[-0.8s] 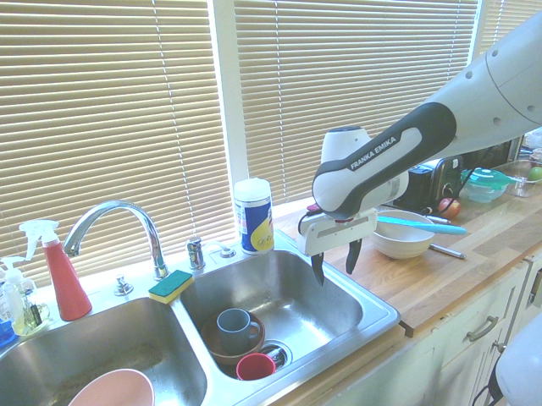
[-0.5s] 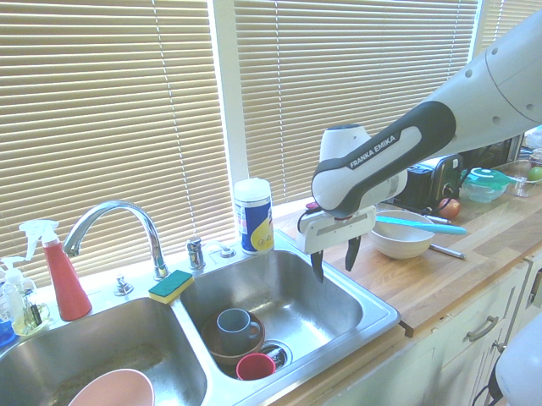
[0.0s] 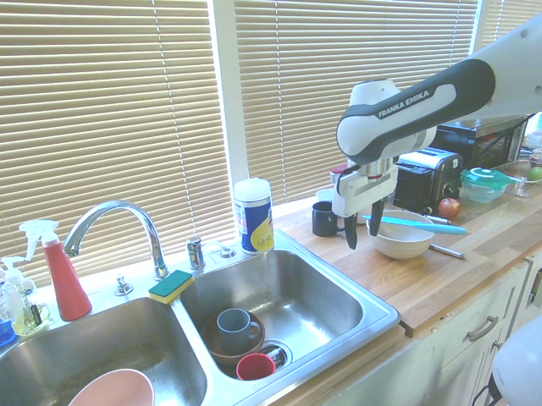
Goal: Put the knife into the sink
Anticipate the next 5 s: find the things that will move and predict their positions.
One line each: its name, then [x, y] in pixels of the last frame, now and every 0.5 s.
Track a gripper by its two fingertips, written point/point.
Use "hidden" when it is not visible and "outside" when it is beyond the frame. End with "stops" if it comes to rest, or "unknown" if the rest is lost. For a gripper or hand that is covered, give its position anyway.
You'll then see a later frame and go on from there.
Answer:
light blue knife: [415, 224] [415, 224] [415, 224] [415, 224] [413, 225] [410, 225] [411, 216] [413, 197] [383, 202] [337, 219] [292, 248]
Franka robot gripper: [353, 249]/[373, 236] [401, 238]/[413, 225] [422, 236]/[432, 221] [417, 239]/[428, 223] [413, 240]/[424, 227] [413, 240]/[421, 232] [413, 231]/[419, 225] [412, 212]/[419, 207] [381, 219]/[388, 214] [335, 237]/[343, 233] [291, 266]/[300, 263]

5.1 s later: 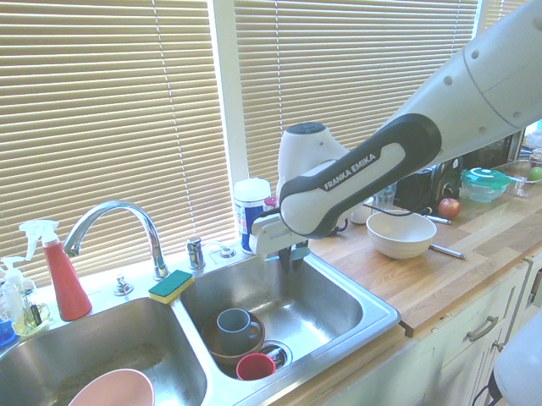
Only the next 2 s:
light blue knife: [286, 256] [277, 290] [272, 319] [275, 337] [278, 343]
Franka robot gripper: [286, 273]/[296, 271] [279, 309]/[287, 307] [275, 339]/[283, 336] [277, 356]/[286, 350] [277, 360]/[287, 352]

